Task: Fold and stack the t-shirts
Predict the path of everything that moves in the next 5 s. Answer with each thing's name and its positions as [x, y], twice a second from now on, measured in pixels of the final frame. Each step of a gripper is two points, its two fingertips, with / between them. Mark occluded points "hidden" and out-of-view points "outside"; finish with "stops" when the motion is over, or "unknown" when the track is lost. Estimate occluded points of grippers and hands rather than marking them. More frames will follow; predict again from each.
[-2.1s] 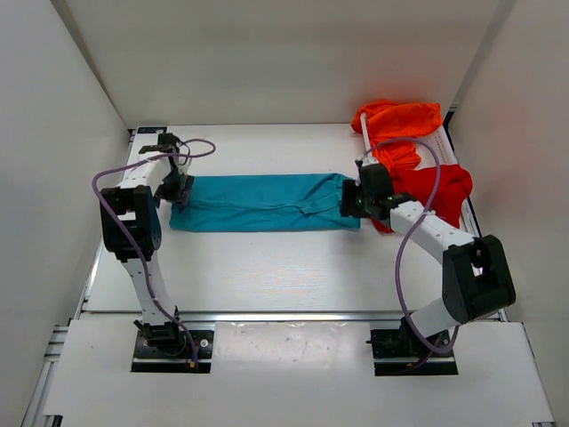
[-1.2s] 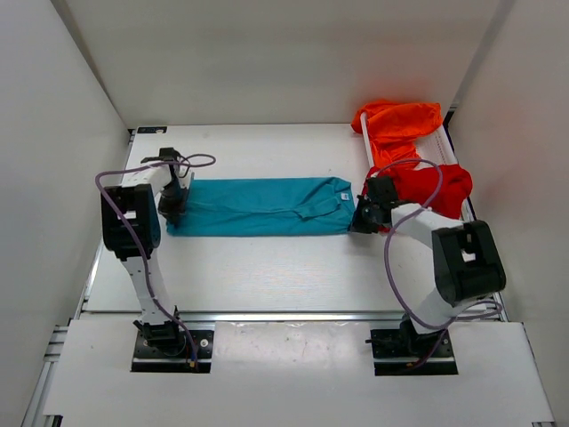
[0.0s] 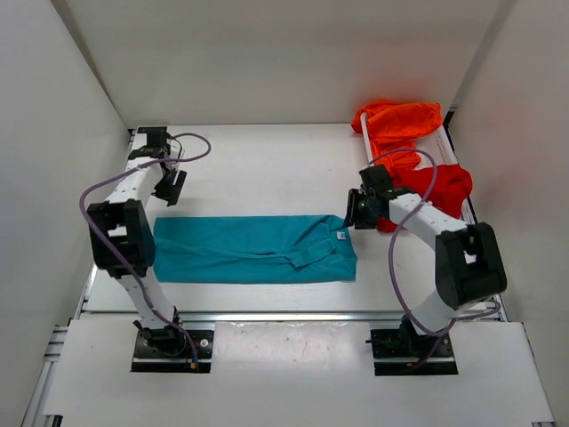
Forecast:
teal t-shirt: [253, 249] [253, 249] [244, 233] [238, 223] [238, 221] [239, 215] [246, 210] stops
robot's left gripper: [143, 197]/[169, 205] [145, 214]/[169, 222] [140, 218]/[165, 226] [145, 234]/[169, 241] [144, 239]/[168, 247] [156, 237]/[181, 245] [169, 241]/[193, 248] [152, 258]/[181, 261] [148, 268]/[177, 271] [145, 267]/[174, 271] [139, 261]/[168, 267]
robot's right gripper: [344, 224]/[355, 226] [336, 221]/[340, 221] [290, 155]/[313, 153] [323, 141]/[340, 142] [312, 177]/[325, 178] [296, 144]/[313, 145] [328, 91]/[359, 88] [275, 250]/[301, 233] [253, 277]/[272, 274] [234, 277]/[251, 283] [225, 281]/[239, 292]

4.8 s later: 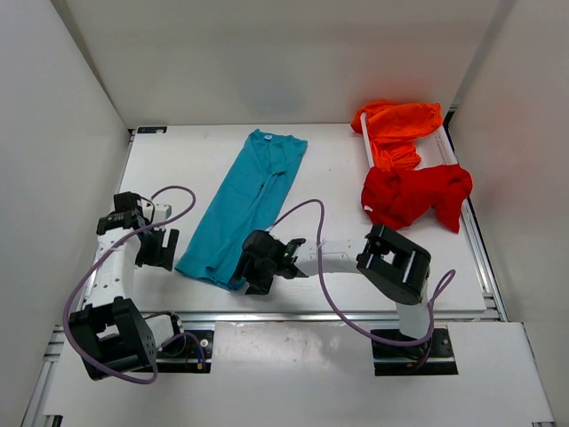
teal t-shirt: [246, 210] [246, 210] [256, 218] [260, 222] stops
robot's left gripper: [142, 265]/[171, 269] [137, 258]/[166, 264] [153, 248]/[179, 263] [212, 235]/[217, 265] [212, 246]/[199, 270] [222, 252]/[227, 280] [230, 276]/[216, 298] [231, 284]/[220, 294] [225, 288]/[225, 288] [229, 282]/[228, 283] [228, 284]/[228, 285]
robot's right gripper: [229, 282]/[246, 291] [232, 282]/[239, 288] [267, 294]/[267, 294] [293, 290]/[307, 292] [313, 287]/[327, 288] [310, 287]/[324, 285] [307, 291]/[321, 289] [306, 291]/[320, 289] [290, 282]/[304, 279] [283, 290]/[295, 287] [284, 294]/[288, 293]

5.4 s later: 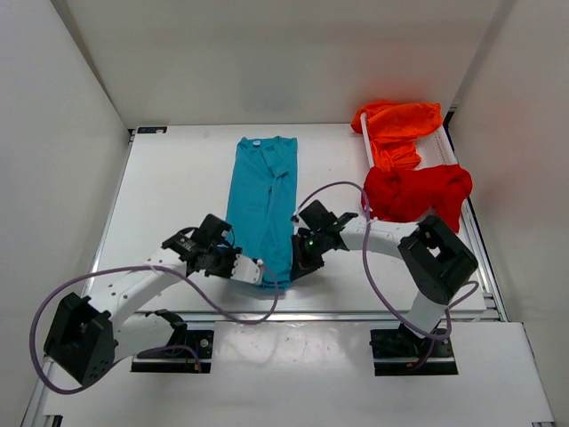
teal t-shirt: [261, 214] [263, 195] [268, 188] [268, 186] [268, 186] [267, 184] stops
robot's left gripper: [230, 266]/[230, 266] [230, 220]/[230, 221] [237, 202]/[237, 203] [237, 191]/[244, 203] [218, 171]/[230, 183] [230, 190]/[242, 201] [227, 187]/[240, 198] [233, 188]/[241, 194] [233, 186]/[235, 188] [221, 192]/[236, 205] [220, 231]/[235, 238]
robot's right gripper: [291, 277]/[291, 277] [291, 224]/[291, 224] [298, 197]/[298, 197] [299, 186]/[304, 188] [311, 183]/[311, 183] [292, 205]/[292, 205] [291, 184]/[291, 184] [306, 201]/[312, 202] [301, 217]/[310, 219] [297, 223]/[307, 225] [293, 225]/[302, 227]

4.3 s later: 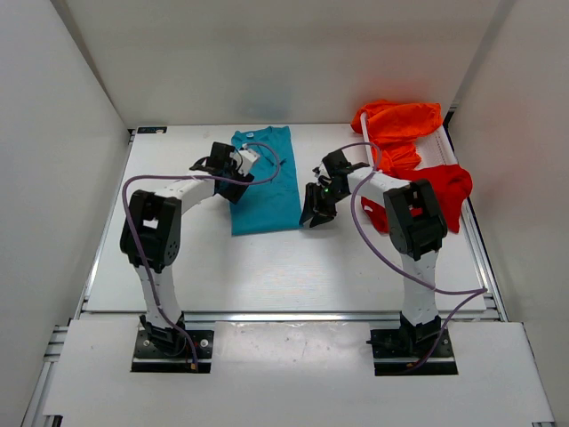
teal t-shirt: [264, 181] [264, 181] [265, 182] [266, 183] [271, 204] [279, 239] [278, 235] [276, 231] [274, 221] [274, 216] [274, 216]
robot's left gripper: [224, 186]/[239, 197] [221, 228]/[235, 239] [226, 228]/[242, 231] [239, 234]/[240, 234] [233, 251]/[233, 251] [227, 273]/[227, 273] [216, 277]/[216, 277] [234, 224]/[234, 224] [241, 209]/[241, 209] [214, 195]/[225, 197] [229, 198]/[245, 204]
robot's right gripper: [300, 222]/[310, 225] [293, 224]/[303, 227] [292, 225]/[301, 227] [298, 230]/[298, 230] [302, 249]/[302, 249] [305, 296]/[305, 296] [300, 287]/[300, 287] [310, 234]/[310, 234] [305, 201]/[306, 202] [307, 173]/[307, 173] [302, 193]/[312, 194]

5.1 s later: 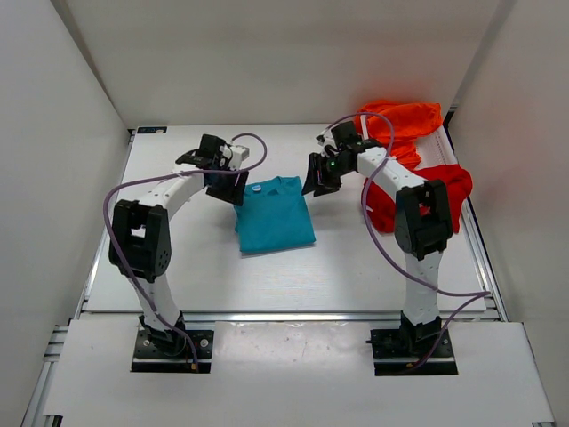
teal t-shirt: [274, 216] [276, 218] [276, 242] [274, 257] [272, 260] [271, 257] [270, 253] [269, 249] [270, 236] [269, 220] [269, 220]
robot's left gripper: [227, 198]/[243, 204] [234, 235]/[246, 238] [238, 252]/[239, 252] [224, 276]/[235, 282] [222, 240]/[236, 246] [237, 246]/[244, 249] [241, 248]/[242, 248] [244, 226]/[245, 226] [248, 205]/[249, 206] [248, 190]/[251, 191] [229, 175]/[252, 179]
robot's right gripper: [302, 193]/[313, 194] [303, 229]/[312, 231] [309, 255]/[309, 255] [315, 287]/[324, 289] [301, 223]/[313, 222] [297, 236]/[307, 235] [300, 241]/[302, 241] [300, 234]/[300, 234] [306, 219]/[306, 219] [311, 201]/[314, 202] [313, 177]/[317, 178]

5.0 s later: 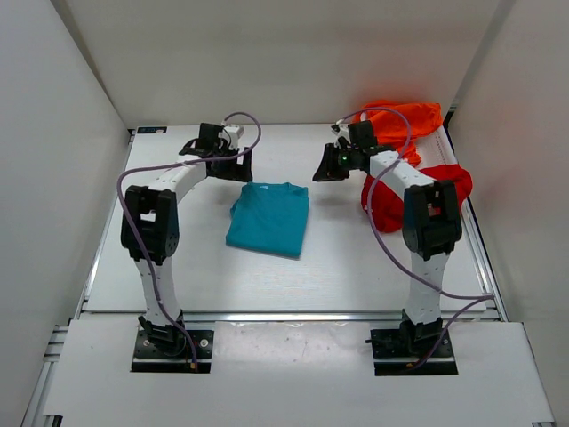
teal t-shirt: [269, 220] [269, 220] [240, 199] [209, 178] [179, 156] [157, 153] stops
red t-shirt: [414, 196] [414, 196] [414, 196] [414, 196] [414, 196] [414, 196] [414, 196] [414, 196] [399, 180] [382, 163] [364, 146]
robot's left gripper: [229, 175]/[252, 179] [232, 207]/[254, 211] [250, 213]/[251, 213] [194, 171]/[196, 171] [157, 152]/[159, 152] [133, 150]/[136, 150] [110, 137]/[137, 140] [177, 140]/[202, 145] [225, 184]/[247, 191] [221, 192]/[244, 198] [212, 188]/[235, 193]
robot's right gripper: [313, 177]/[317, 178] [334, 183]/[339, 183] [348, 183]/[353, 183] [354, 176]/[360, 176] [339, 170]/[344, 170] [319, 157]/[324, 157] [317, 158]/[322, 158] [357, 151]/[373, 151] [406, 179]/[429, 184] [414, 181]/[414, 181] [367, 85]/[367, 85]

